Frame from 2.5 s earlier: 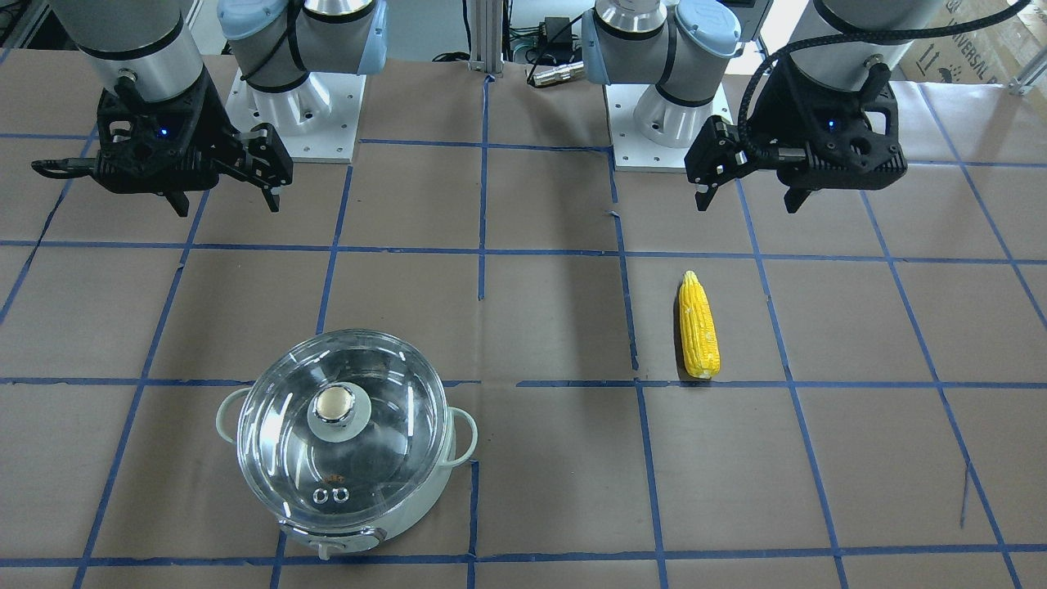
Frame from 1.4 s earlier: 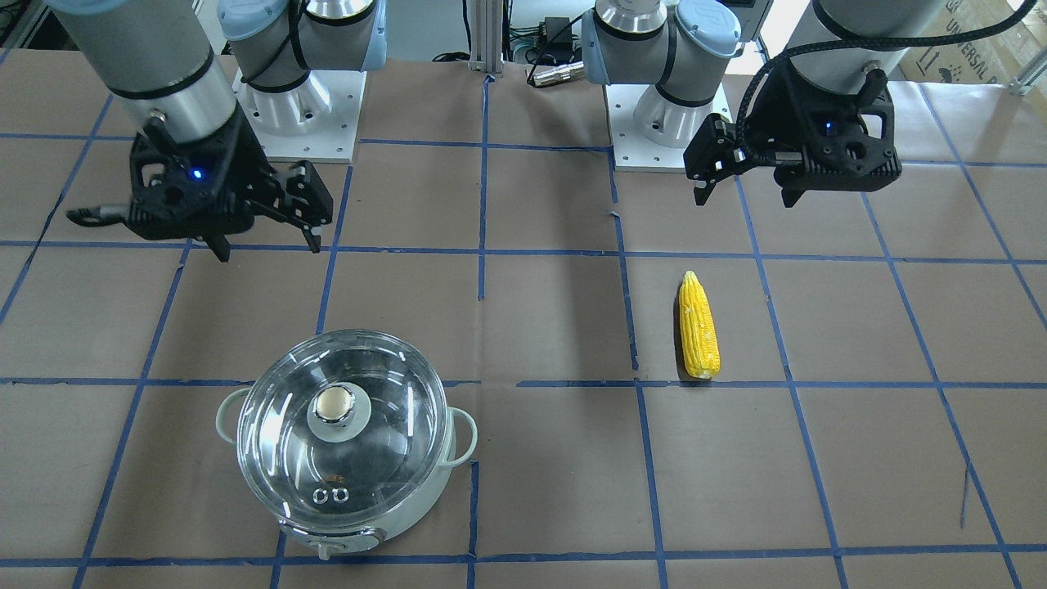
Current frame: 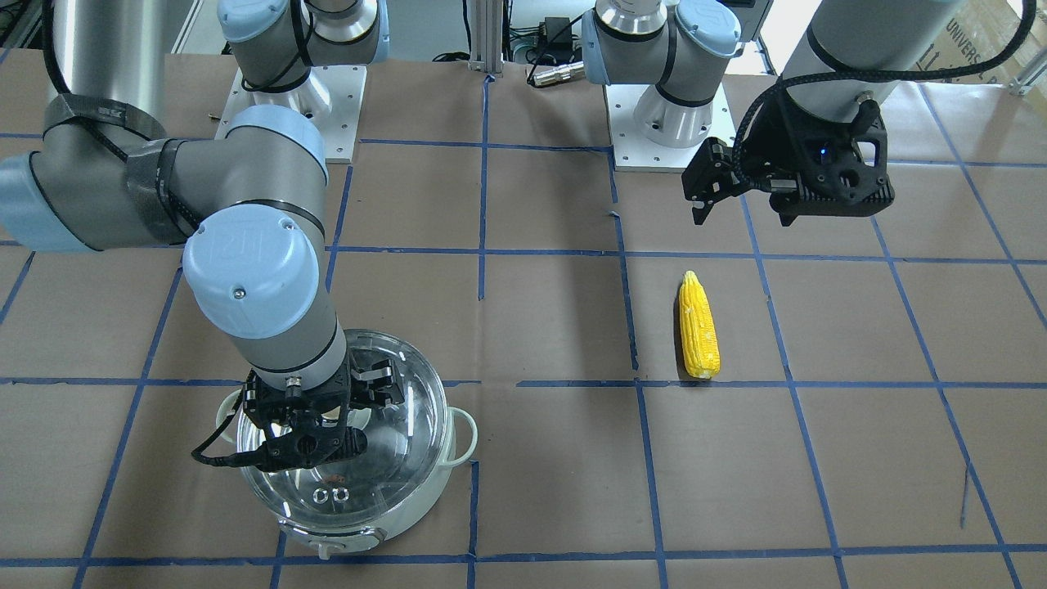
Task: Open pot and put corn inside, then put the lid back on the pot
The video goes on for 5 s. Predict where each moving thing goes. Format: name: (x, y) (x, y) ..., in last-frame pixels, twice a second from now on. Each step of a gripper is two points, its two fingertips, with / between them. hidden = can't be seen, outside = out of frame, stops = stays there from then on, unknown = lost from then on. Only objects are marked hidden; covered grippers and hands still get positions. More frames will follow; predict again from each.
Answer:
glass pot lid with knob: (342, 427) (344, 425) (341, 411) (325, 370) (310, 328) (284, 262) (266, 219) (264, 219) (259, 218) (252, 216) (245, 216)
yellow corn cob: (699, 326) (699, 326) (699, 326) (699, 326) (699, 326) (699, 326) (687, 328) (655, 336) (571, 350) (464, 374) (380, 416)
robot's left gripper: (778, 219)/(699, 218) (777, 225)/(699, 225) (794, 244)/(722, 242) (794, 290)/(730, 289) (767, 319)/(708, 317) (740, 339)/(687, 338) (720, 340)/(673, 338) (684, 343)/(661, 343) (580, 361)/(562, 360) (470, 373)/(449, 370) (396, 418)/(374, 414)
robot's right gripper: (379, 412)/(304, 425) (374, 410)/(308, 421) (365, 408)/(323, 415) (357, 380)/(313, 388) (326, 292)/(279, 300) (266, 201)/(219, 205) (280, 193)/(237, 197) (278, 192)/(235, 196) (275, 192)/(232, 196) (268, 192)/(225, 195) (260, 193)/(216, 195)

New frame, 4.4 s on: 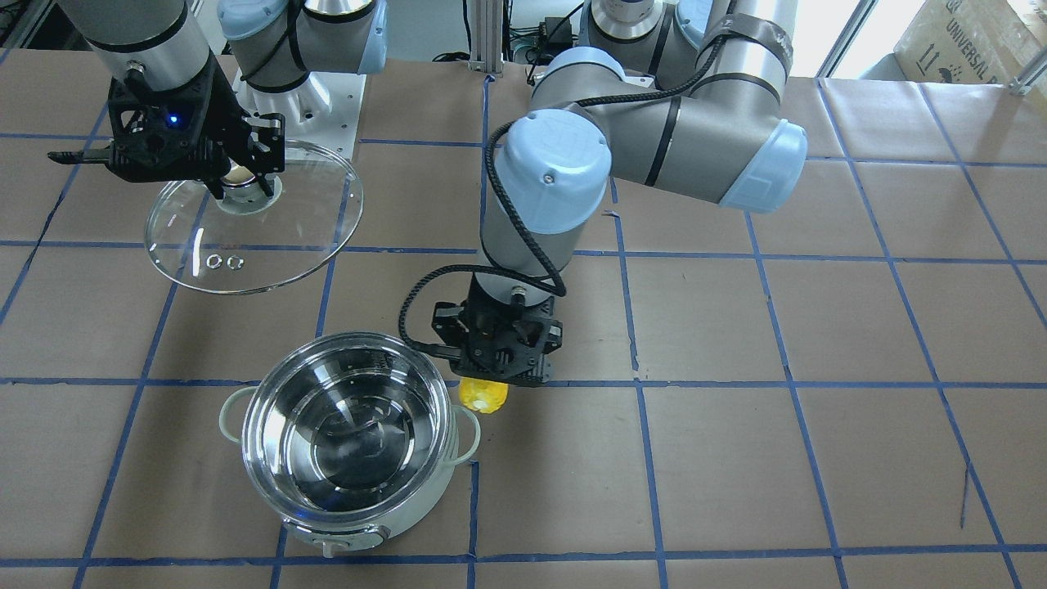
glass pot lid with knob: (254, 216) (246, 216) (245, 216) (245, 216) (267, 258) (302, 327) (336, 394) (341, 412) (344, 421) stops
yellow corn cob: (486, 363) (393, 408) (374, 428) (366, 444) stops
robot's left gripper: (494, 368)/(474, 365) (405, 409)/(383, 405) (397, 437)/(349, 428) (439, 439)/(362, 424) (610, 394)/(531, 381) (747, 286)/(667, 283) (783, 245)/(701, 246) (781, 245)/(699, 246) (779, 247)/(697, 248) (787, 253)/(703, 253) (788, 261)/(703, 261)
robot's right gripper: (269, 192)/(225, 195) (263, 192)/(219, 195) (259, 193)/(215, 195) (259, 193)/(215, 195) (267, 192)/(222, 195) (319, 259)/(272, 266) (354, 370)/(308, 380) (361, 400)/(318, 410) stops

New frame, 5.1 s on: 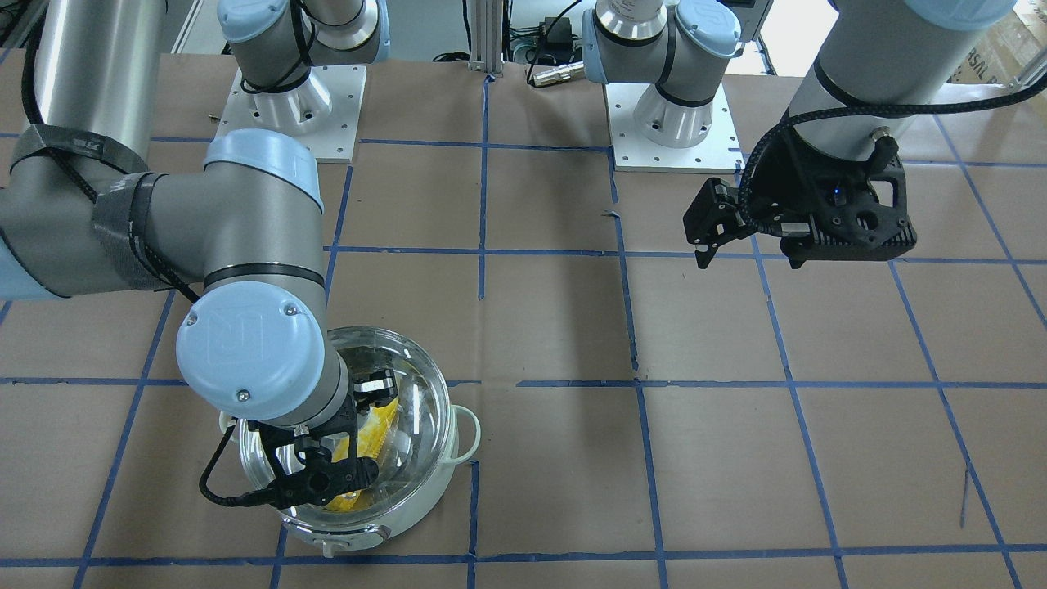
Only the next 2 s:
robot's right gripper: (362, 406)/(320, 416) (363, 407)/(318, 418) (374, 404)/(294, 420) (328, 363)/(241, 376) (309, 249)/(220, 257)

